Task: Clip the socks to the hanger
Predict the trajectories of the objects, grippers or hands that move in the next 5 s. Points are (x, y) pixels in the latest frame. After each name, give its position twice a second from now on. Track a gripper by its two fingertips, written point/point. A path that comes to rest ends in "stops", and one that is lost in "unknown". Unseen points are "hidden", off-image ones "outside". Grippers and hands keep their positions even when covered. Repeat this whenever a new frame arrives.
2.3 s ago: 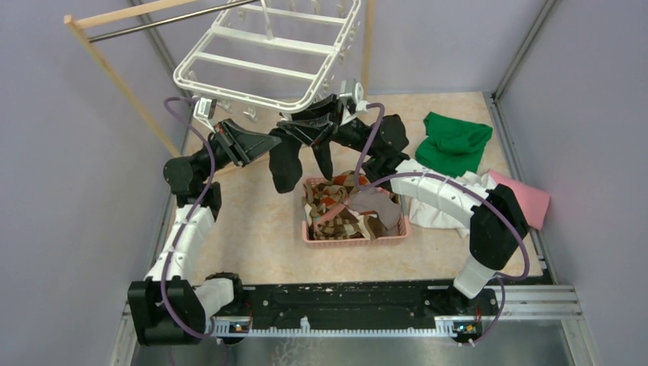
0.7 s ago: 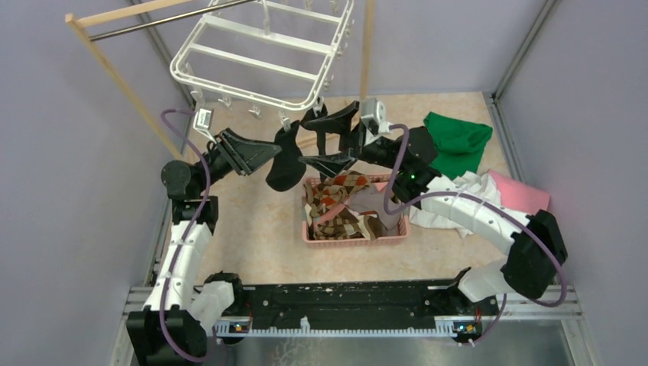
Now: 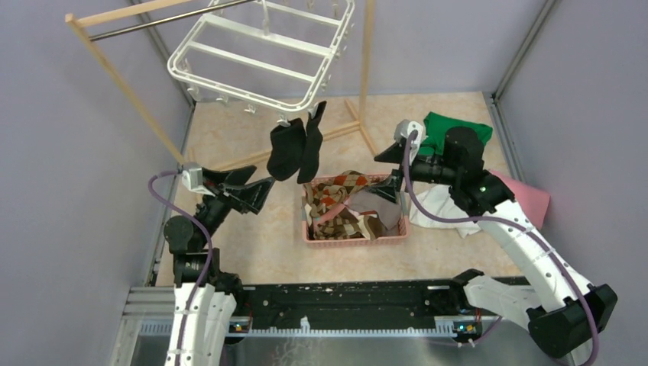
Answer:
grey sock with red striped cuff: (374, 206) (374, 206) (374, 206) (373, 206) (372, 205) (371, 203) (365, 197) (361, 187) (361, 187) (361, 186) (347, 192)
robot's left gripper: (254, 166)/(272, 175) (256, 190)/(273, 189) (260, 198)/(273, 193) (261, 199)/(274, 194) (262, 192)/(276, 192) (267, 185)/(280, 201) (277, 188)/(286, 210) (328, 194)/(337, 218) (338, 182)/(349, 201) (346, 184)/(347, 187) (340, 187)/(340, 187)
robot's right gripper: (365, 187)/(373, 159) (377, 208)/(382, 197) (375, 208)/(381, 197) (372, 208)/(375, 201) (372, 207)/(376, 201) (379, 199)/(379, 198) (368, 193)/(369, 192) (370, 178)/(370, 178) (370, 178)/(370, 178) (370, 178)/(370, 177) (372, 192)/(373, 178)

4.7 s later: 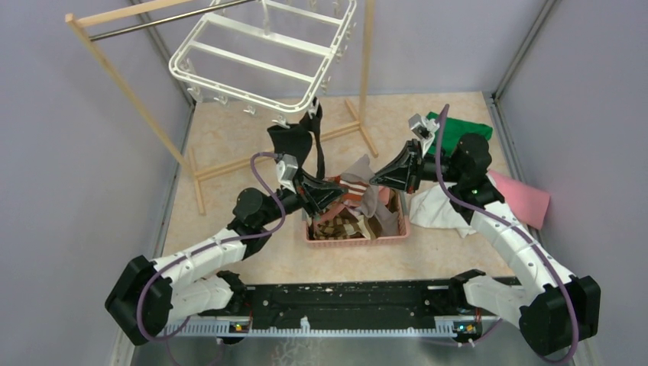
grey sock with red striped cuff: (361, 186) (336, 196) (342, 204) (348, 212) (351, 219) (352, 220) (355, 218) (356, 216) (352, 217) stops
robot's left gripper: (347, 187)/(347, 187) (335, 178)/(335, 178) (345, 194)/(345, 194) (354, 211)/(354, 211) (343, 207)/(343, 207) (345, 205)/(345, 205) (318, 202)/(325, 213) (308, 186)/(323, 218) (323, 189)/(331, 219) (335, 194)/(339, 214) (337, 196)/(339, 211)
robot's right gripper: (370, 178)/(370, 177) (376, 195)/(377, 173) (371, 213)/(364, 179) (365, 220)/(362, 193) (359, 234)/(358, 210) (349, 216)/(349, 213) (360, 196)/(360, 195) (355, 207)/(355, 206) (350, 204)/(350, 203) (349, 200)/(348, 200) (347, 196)/(347, 195)

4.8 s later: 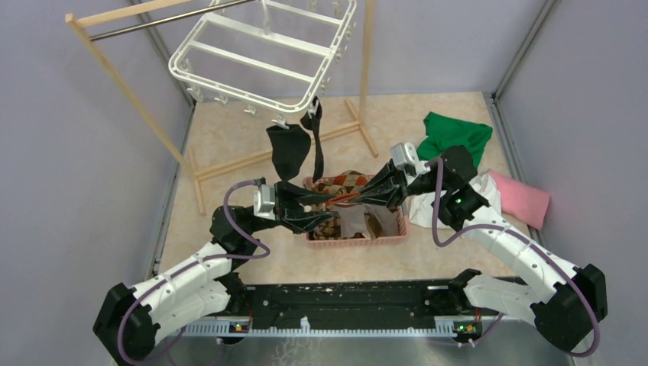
black sock: (290, 151) (290, 151) (289, 151) (289, 151) (289, 151) (289, 151) (292, 150) (313, 142) (344, 123) (347, 108) (347, 106)
black sock: (315, 136) (314, 137) (314, 136) (314, 136) (314, 136) (314, 136) (330, 126) (349, 112) (357, 96) (350, 86) (342, 86)
grey sock with red striped cuff: (350, 214) (351, 212) (338, 211) (312, 207) (295, 211) (282, 213) (281, 212) (285, 212) (294, 211) (304, 209) (306, 208)
robot's left gripper: (336, 197)/(338, 212) (341, 201)/(341, 204) (334, 199)/(334, 199) (313, 197)/(313, 197) (282, 195)/(282, 195) (277, 197)/(277, 197) (277, 195)/(277, 195) (281, 195)/(281, 195) (289, 193)/(289, 193) (299, 192)/(299, 192) (303, 190)/(303, 190)
robot's right gripper: (348, 197)/(348, 196) (347, 194)/(347, 194) (348, 201)/(346, 184) (347, 198)/(345, 173) (327, 169)/(335, 146) (308, 138)/(319, 127) (318, 126)/(319, 126) (354, 102)/(355, 101) (364, 80)/(365, 80) (362, 71)/(363, 71) (365, 70)/(370, 67)

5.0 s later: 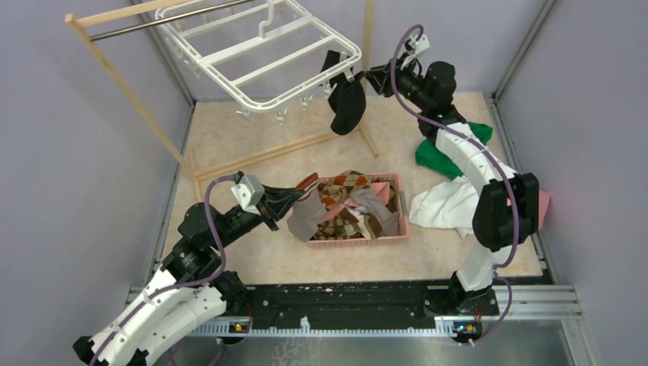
black sock: (347, 106) (345, 118) (345, 116) (342, 116) (343, 114) (346, 106) (346, 107) (345, 114) (344, 112) (343, 119) (342, 122)
black sock: (341, 86) (353, 99) (347, 102) (343, 106) (346, 99) (347, 90) (348, 90) (349, 96) (350, 98) (351, 100) (349, 104)
robot's left gripper: (304, 190)/(304, 190) (305, 189)/(305, 189) (306, 189)/(306, 189) (305, 191)/(305, 191) (305, 192)/(305, 192) (305, 192)/(305, 192) (306, 191)/(306, 191) (307, 190)/(307, 190) (308, 189)/(308, 189) (313, 183)/(313, 183) (316, 175)/(316, 175)
robot's right gripper: (365, 72)/(370, 69) (368, 97)/(371, 90) (329, 123)/(331, 118) (334, 113)/(337, 109) (333, 113)/(337, 109) (336, 113)/(340, 107) (339, 111)/(344, 105) (339, 105)/(346, 99) (338, 107)/(344, 100) (341, 124)/(346, 112) (344, 156)/(345, 135)

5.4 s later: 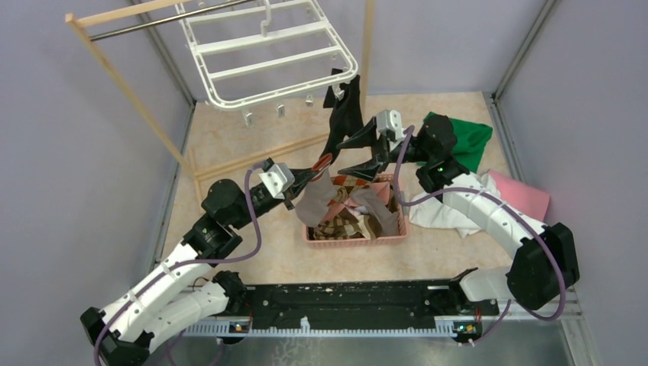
black sock: (340, 124) (334, 127) (317, 134) (304, 143) (302, 148) (306, 148) (316, 143) (325, 136) (329, 132) (327, 135) (322, 135)
black sock: (349, 107) (343, 115) (335, 122) (326, 129) (324, 132) (327, 130) (334, 126) (341, 121) (342, 116) (341, 116) (336, 120)
grey sock with red striped cuff: (316, 193) (317, 186) (313, 178) (305, 183) (280, 194) (266, 192) (272, 190) (292, 189) (311, 186) (315, 185) (311, 174)
robot's left gripper: (318, 170)/(318, 170) (316, 166)/(316, 166) (307, 162)/(307, 162) (297, 162)/(297, 162) (277, 174)/(277, 174) (261, 167)/(261, 167) (263, 168)/(263, 168) (285, 170)/(285, 170) (301, 167)/(301, 167) (303, 164)/(303, 164) (278, 155)/(294, 169)
robot's right gripper: (337, 170)/(336, 147) (325, 171)/(324, 157) (315, 153)/(315, 152) (306, 166)/(304, 153) (301, 155)/(302, 140) (284, 169)/(285, 166) (285, 178)/(289, 161) (299, 180)/(301, 155) (311, 177)/(311, 157) (313, 166)/(313, 164) (311, 155)/(311, 154)

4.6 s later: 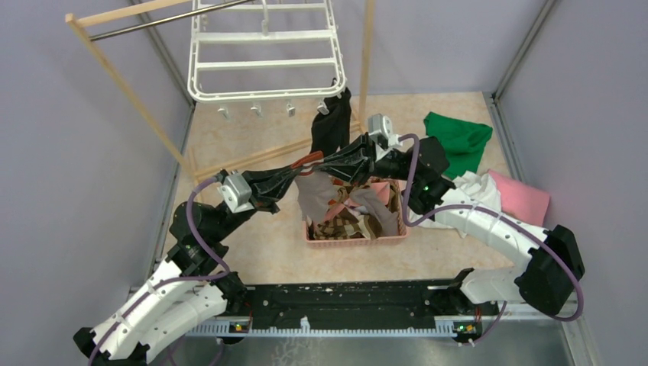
grey sock with red striped cuff: (315, 185) (310, 172) (297, 158) (303, 149) (308, 151) (310, 153) (309, 161) (308, 169) (306, 174) (305, 173) (297, 177)
robot's left gripper: (303, 164)/(303, 164) (269, 153)/(289, 170) (240, 139)/(275, 156) (273, 134)/(304, 156) (269, 122)/(293, 142) (272, 127)/(293, 151) (278, 141)/(292, 159) (282, 146)/(293, 165) (288, 150)/(293, 163) (293, 158)/(293, 158) (288, 159)/(288, 159)
robot's right gripper: (313, 164)/(313, 163) (309, 152)/(309, 152) (294, 140)/(295, 139) (301, 132)/(301, 131) (306, 135)/(307, 134) (309, 135)/(309, 135) (309, 144)/(309, 143) (307, 148)/(307, 148) (304, 151)/(304, 151) (303, 150)/(303, 149) (305, 156)/(306, 141)

